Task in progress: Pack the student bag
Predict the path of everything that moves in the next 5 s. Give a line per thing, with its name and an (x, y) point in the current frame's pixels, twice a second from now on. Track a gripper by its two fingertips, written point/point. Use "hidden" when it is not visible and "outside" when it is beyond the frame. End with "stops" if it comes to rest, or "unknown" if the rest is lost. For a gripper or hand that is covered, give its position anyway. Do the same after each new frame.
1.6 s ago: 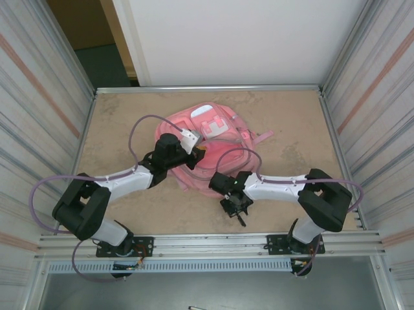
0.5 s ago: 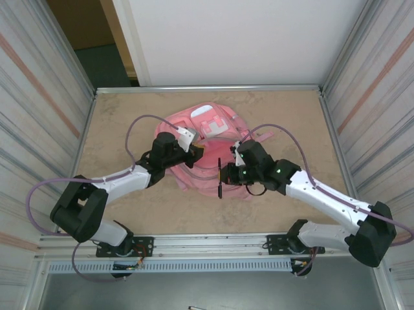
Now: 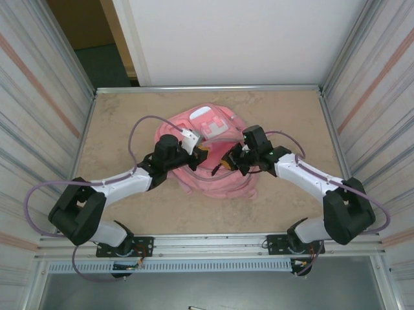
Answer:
pink backpack: (207, 151) (207, 152) (208, 153) (208, 153) (208, 153) (208, 153) (207, 151) (204, 142) (201, 131) stops
robot's left gripper: (210, 148)/(211, 149) (213, 152)/(214, 154) (213, 149)/(216, 152) (206, 149)/(211, 155) (190, 157)/(198, 167) (152, 165)/(173, 170) (152, 172)/(167, 166) (158, 176)/(173, 167) (156, 177)/(171, 167) (155, 175)/(171, 165) (165, 166)/(179, 157)
robot's right gripper: (221, 161)/(221, 162) (223, 155)/(224, 158) (229, 147)/(235, 154) (228, 164)/(239, 165) (229, 163)/(240, 162) (213, 179)/(224, 175) (201, 191)/(211, 185) (200, 180)/(210, 176) (191, 170)/(200, 166) (197, 176)/(206, 171) (215, 160)/(226, 157)

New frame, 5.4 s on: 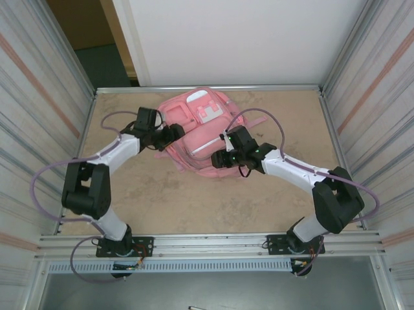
robot's left gripper: (175, 140)/(185, 133) (192, 140)/(193, 139) (197, 137)/(198, 137) (198, 141)/(198, 141) (200, 141)/(200, 141) (205, 145)/(205, 145) (206, 145)/(206, 145) (204, 145)/(204, 145) (204, 145)/(204, 144) (191, 133)/(197, 128) (191, 149)/(199, 142)
robot's right gripper: (213, 160)/(223, 157) (210, 162)/(221, 160) (221, 148)/(231, 148) (225, 147)/(235, 147) (213, 170)/(224, 168) (206, 157)/(217, 159) (211, 154)/(215, 155) (216, 158)/(217, 158) (228, 155)/(229, 155) (219, 155)/(219, 154) (194, 163)/(194, 162)

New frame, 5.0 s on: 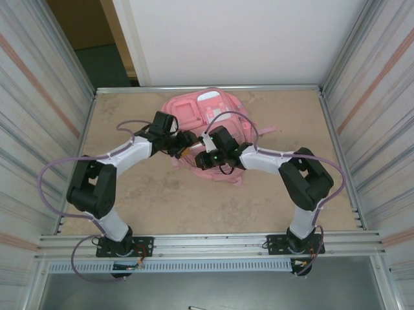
pink backpack: (208, 134) (208, 134) (207, 135) (204, 135) (203, 134) (200, 136) stops
robot's left gripper: (191, 149)/(199, 142) (188, 150)/(196, 142) (194, 148)/(195, 148) (183, 135)/(188, 131) (165, 155)/(175, 147) (175, 152)/(180, 148) (173, 145)/(173, 145) (165, 140)/(172, 133) (176, 152)/(177, 152) (180, 152)/(181, 151) (158, 135)/(178, 131)
robot's right gripper: (194, 163)/(195, 162) (201, 163)/(201, 163) (197, 163)/(197, 163) (204, 159)/(204, 159) (181, 159)/(182, 159) (175, 162)/(175, 162) (200, 162)/(200, 162) (196, 166)/(197, 166) (185, 168)/(185, 168) (204, 160)/(206, 160) (239, 144)/(259, 141)

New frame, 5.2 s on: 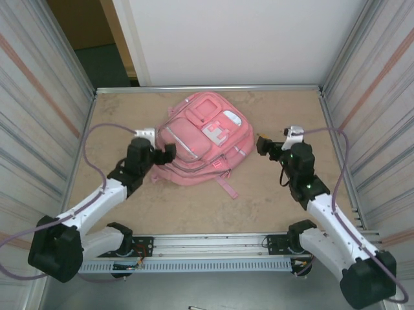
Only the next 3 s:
robot's left gripper: (149, 142)/(172, 143) (125, 156)/(149, 159) (124, 155)/(148, 158) (124, 155)/(147, 158) (130, 146)/(152, 149) (128, 142)/(150, 144) (129, 142)/(151, 144)
robot's right gripper: (261, 136)/(285, 136) (274, 150)/(297, 153) (268, 144)/(290, 145) (278, 145)/(299, 147) stops

